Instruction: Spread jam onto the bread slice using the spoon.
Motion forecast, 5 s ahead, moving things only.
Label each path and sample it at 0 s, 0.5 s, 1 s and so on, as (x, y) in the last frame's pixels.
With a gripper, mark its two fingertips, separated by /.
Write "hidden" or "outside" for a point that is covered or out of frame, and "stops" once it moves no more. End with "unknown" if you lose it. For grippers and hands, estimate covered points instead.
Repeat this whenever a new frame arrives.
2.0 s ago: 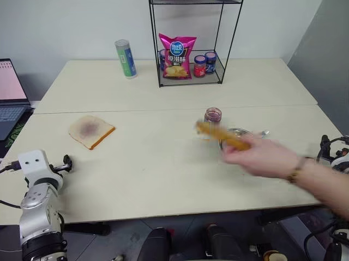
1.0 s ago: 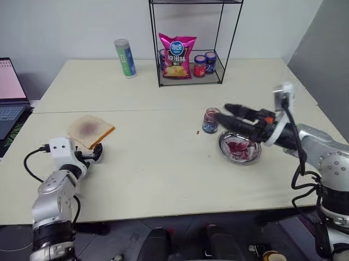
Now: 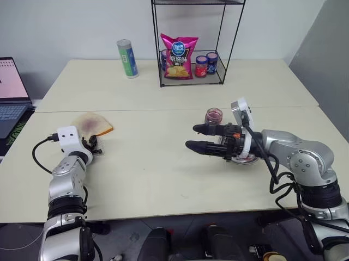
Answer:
bread slice: (92, 127) (108, 127) (158, 144) (178, 151) (183, 158) stops
plastic spoon: hidden hidden (254, 141) (253, 141) (253, 141) (251, 140) (250, 140) (248, 140) (248, 140) (252, 139) (238, 100)
left gripper: (91, 134)/(94, 136) (106, 135)/(110, 138) (152, 151)/(157, 156) (171, 159)/(176, 164) (167, 158)/(176, 172) (143, 158)/(152, 181) (184, 135)/(193, 160) (189, 132)/(199, 157) (187, 134)/(197, 158) (185, 132)/(195, 156) (174, 122)/(188, 140)
right gripper: (185, 144)/(193, 128) (193, 145)/(200, 129) (203, 147)/(212, 133) (207, 150)/(216, 136) (213, 146)/(222, 134) (261, 136)/(274, 134) (265, 134)/(265, 126) (260, 134)/(258, 125) (257, 134)/(255, 126) (262, 128)/(261, 122) (248, 85)/(247, 77)

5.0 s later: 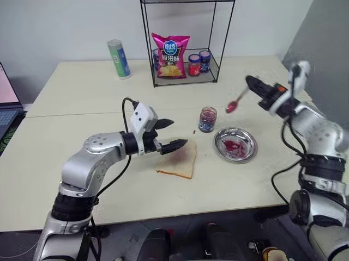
plastic spoon: (238, 100) (222, 97) (216, 100) (217, 102) (217, 105) (217, 105) (215, 108) (213, 111) (214, 110) (215, 105) (218, 105)
yellow cloth: hidden hidden hidden hidden (346, 210) (345, 213) (345, 216) (345, 219) (344, 221) (345, 219) hidden
left gripper: (174, 122)/(188, 140) (173, 117)/(188, 135) (173, 116)/(188, 133) (173, 116)/(189, 134) (173, 116)/(189, 134) (173, 116)/(189, 134) stops
right gripper: (248, 85)/(247, 77) (227, 83)/(225, 76) (219, 88)/(216, 82) (219, 92)/(217, 86) (220, 96)/(218, 89) (220, 97)/(218, 91) (216, 100)/(213, 94) (212, 102)/(209, 97) (214, 102)/(211, 96) (221, 95)/(220, 88) (227, 95)/(225, 89)

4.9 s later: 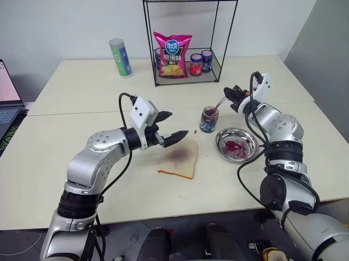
plastic spoon: (218, 105) (218, 105) (223, 101) (224, 89) (188, 122) (185, 130) (192, 130) (182, 137) (179, 144) (187, 145) (191, 135)
left gripper: (173, 113)/(189, 131) (173, 113)/(189, 131) (175, 112)/(191, 130) (178, 110)/(192, 130) (157, 145)/(170, 165) (150, 153)/(163, 174) (148, 153)/(162, 174) (148, 153)/(163, 174) (149, 152)/(164, 173) (150, 150)/(164, 171) (155, 148)/(168, 170)
right gripper: (226, 95)/(224, 89) (229, 94)/(227, 88) (235, 91)/(234, 85) (240, 80)/(241, 73) (193, 107)/(192, 101) (186, 116)/(183, 110) (191, 119)/(188, 113) (185, 125)/(182, 119) (185, 131)/(183, 124) (193, 131)/(191, 125) (200, 121)/(197, 113)

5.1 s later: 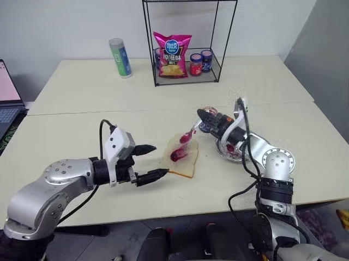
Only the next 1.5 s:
plastic spoon: (191, 132) (236, 117) (255, 137) (252, 140)
yellow cloth: (344, 219) (345, 222) (346, 207) (292, 240)
left gripper: (156, 148)/(169, 170) (189, 136)/(193, 165) (207, 143)/(208, 170) (200, 141)/(203, 167)
right gripper: (201, 117)/(198, 110) (252, 103)/(251, 94) (268, 129)/(268, 121) (263, 133)/(263, 124)

